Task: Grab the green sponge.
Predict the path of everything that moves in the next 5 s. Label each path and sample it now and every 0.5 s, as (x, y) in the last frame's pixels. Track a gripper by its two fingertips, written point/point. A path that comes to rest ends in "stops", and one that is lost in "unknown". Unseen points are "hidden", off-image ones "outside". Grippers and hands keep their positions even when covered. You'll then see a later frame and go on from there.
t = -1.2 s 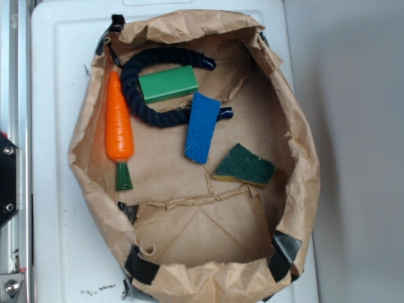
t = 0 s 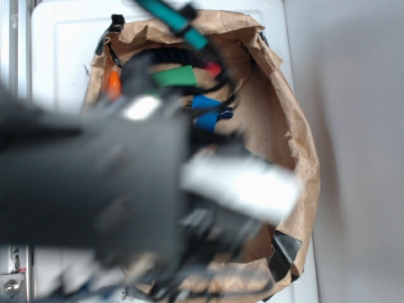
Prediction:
black robot gripper: (158, 211)/(221, 221) (171, 166)/(234, 175) (173, 155)/(236, 166) (159, 95)/(218, 108) (172, 92)/(224, 95) (189, 117)/(241, 122) (206, 142)/(258, 148) (212, 156)/(264, 167) (208, 162)/(255, 176) (215, 165)/(250, 170) (230, 169)/(252, 159)

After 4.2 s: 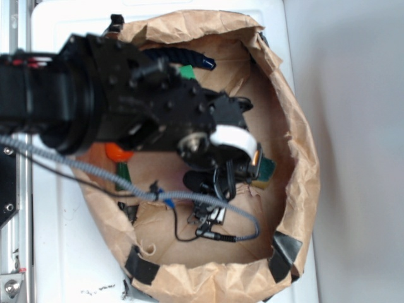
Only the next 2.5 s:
green and yellow sponge: (247, 168) (246, 167) (245, 166) (235, 159) (218, 149) (205, 141)
black robot gripper: (205, 163)/(249, 177) (221, 167)/(251, 166) (237, 170)/(253, 155) (233, 167)/(246, 145) (217, 160)/(234, 136) (203, 155)/(224, 128)

